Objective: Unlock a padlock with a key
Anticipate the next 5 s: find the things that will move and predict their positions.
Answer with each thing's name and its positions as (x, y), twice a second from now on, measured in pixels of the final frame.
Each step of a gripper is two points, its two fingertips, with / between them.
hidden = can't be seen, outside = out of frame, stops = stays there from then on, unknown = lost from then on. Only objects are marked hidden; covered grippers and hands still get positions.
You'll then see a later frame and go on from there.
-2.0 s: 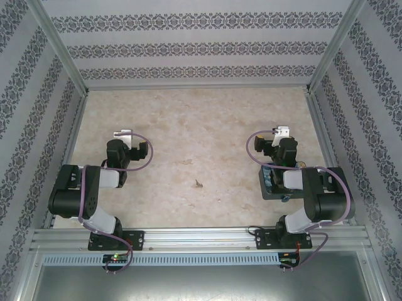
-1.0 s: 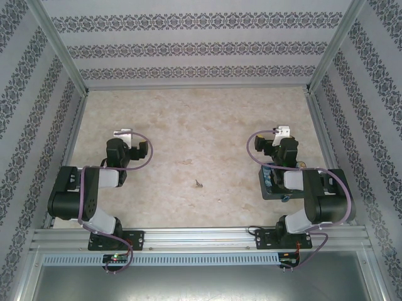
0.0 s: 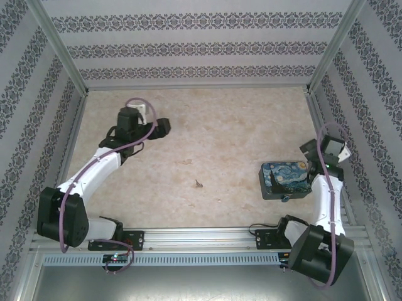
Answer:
Starry Night tin box: (285, 180) (285, 180) (260, 173) (233, 165) (210, 158) (207, 154) (206, 151) stops
small blue padlock: (285, 199) (285, 199) (260, 191) (233, 183) (210, 175) (207, 171) (206, 169) (206, 168) (206, 168) hidden hidden
robot's left gripper: (148, 124)/(168, 121) (182, 131)/(201, 130) (184, 139)/(203, 136) (190, 148)/(209, 144) (188, 155)/(206, 150) (188, 151)/(206, 145) (187, 146)/(205, 141) (177, 143)/(194, 135) (164, 147)/(182, 140) (156, 160)/(174, 152) (155, 165)/(172, 155)
robot's right gripper: (310, 147)/(324, 166) (300, 162)/(312, 183) (255, 161)/(270, 176) (233, 147)/(249, 159) (215, 141)/(230, 153) (212, 136)/(226, 149) (211, 133)/(225, 147) (231, 130)/(244, 145) (223, 143)/(239, 154) (203, 179)/(218, 180) (198, 183)/(208, 181)

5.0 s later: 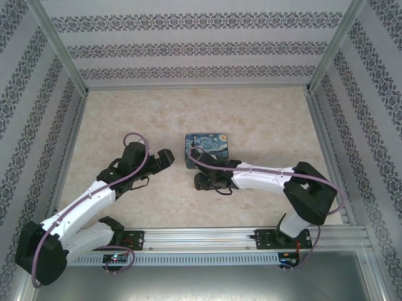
robot's left gripper: (155, 165)/(172, 155) (155, 164)/(172, 155) (156, 165)/(172, 155) (157, 164)/(173, 155) (158, 164)/(174, 154) (161, 165)/(177, 155) (172, 161)/(184, 148) (188, 155)/(195, 141) (208, 150)/(208, 137) (214, 144)/(213, 132) (217, 143)/(214, 131)
robot's right gripper: (198, 183)/(208, 181) (192, 182)/(202, 180) (193, 183)/(202, 181) (195, 183)/(202, 182) (195, 184)/(198, 183) (199, 181)/(199, 181) (205, 159)/(205, 159) (214, 145)/(214, 145) (213, 137)/(214, 137) (216, 133)/(216, 133) (212, 134)/(213, 135)

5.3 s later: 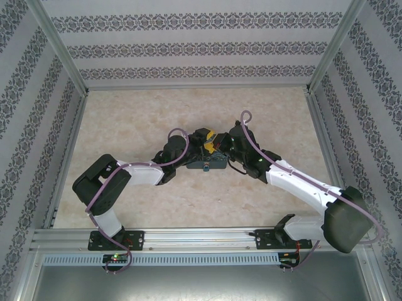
small metal keys on a ring: (211, 144) (212, 144) (213, 144) (213, 143) (211, 135) (210, 129) (210, 123) stops
robot's left gripper: (216, 141)/(214, 131) (216, 140)/(214, 132) (216, 138)/(215, 134) (215, 137)/(215, 136) (212, 126)/(212, 126) (210, 119)/(210, 119) (209, 114)/(209, 114) (208, 109)/(208, 109) stops
robot's right gripper: (215, 138)/(215, 138) (216, 138)/(217, 138) (218, 138)/(218, 138) (221, 137)/(226, 142) (227, 142)/(236, 149) (218, 125)/(225, 129) (216, 115)/(220, 118) (213, 113)/(216, 116) (210, 114)/(213, 116) stops

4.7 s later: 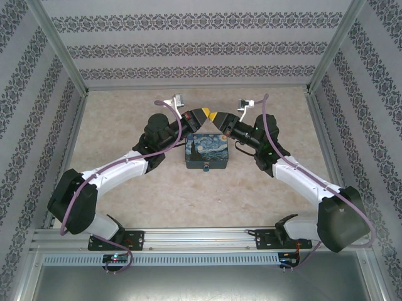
small metal keys on a ring: (209, 120) (209, 120) (209, 119) (209, 119) (208, 119) (208, 119) (210, 120) (213, 125) (212, 133) (211, 135) (209, 135)
robot's left gripper: (208, 109)/(208, 109) (209, 110)/(209, 110) (208, 109)/(208, 109) (207, 110)/(208, 110) (207, 110)/(207, 110) (206, 111)/(207, 110) (196, 113)/(205, 108) (191, 124)/(203, 118) (199, 130)/(207, 125) (206, 131)/(212, 127) (209, 128)/(211, 126)
robot's right gripper: (210, 114)/(212, 116) (209, 115)/(210, 116) (209, 116)/(210, 117) (208, 117)/(209, 119) (208, 118)/(208, 118) (208, 118)/(208, 118) (213, 119)/(213, 120) (215, 125)/(215, 125) (214, 134)/(214, 134) (212, 135)/(212, 135) (210, 137)/(210, 138)

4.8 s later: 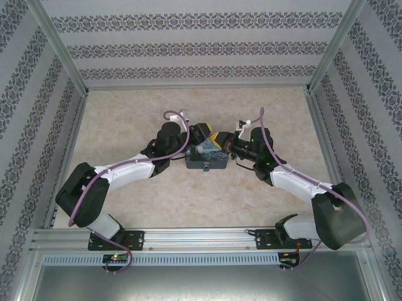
robot's right gripper: (211, 136)/(211, 137) (209, 137)/(209, 137) (208, 137)/(208, 137) (215, 129)/(217, 134) (216, 129)/(218, 132) (211, 132)/(213, 135) stops

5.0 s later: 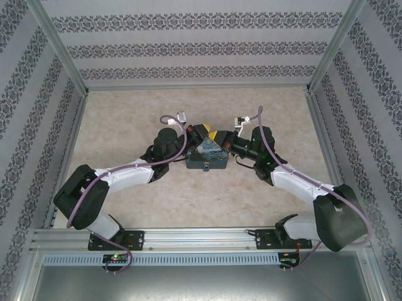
small metal keys on a ring: (209, 133) (213, 132) (217, 132) (214, 133) (212, 133) stops
robot's left gripper: (209, 126)/(210, 126) (205, 129)/(210, 124) (189, 141)/(205, 134) (196, 176)/(213, 177) (200, 173)/(213, 176) (204, 170)/(216, 172) (208, 166)/(219, 169) (211, 165)/(222, 166) (214, 163)/(225, 164) stops
robot's right gripper: (211, 134)/(211, 134) (214, 131)/(214, 131) (219, 132)/(220, 132) (214, 128)/(214, 128) (212, 131)/(212, 131) (211, 133)/(211, 133) stops

